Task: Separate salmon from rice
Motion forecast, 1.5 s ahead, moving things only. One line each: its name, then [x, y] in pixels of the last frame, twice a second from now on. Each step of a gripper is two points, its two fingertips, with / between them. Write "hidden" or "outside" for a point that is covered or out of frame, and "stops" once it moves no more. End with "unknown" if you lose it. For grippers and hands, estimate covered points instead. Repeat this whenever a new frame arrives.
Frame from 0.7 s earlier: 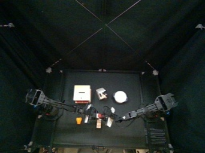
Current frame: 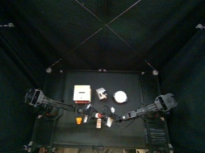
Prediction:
white toy rice block: [99, 116] [96, 114] [93, 113] [92, 113]
robot's left gripper: [99, 112]/[98, 119] [97, 111]/[95, 117] [93, 110]/[91, 117] [92, 110]/[91, 116]

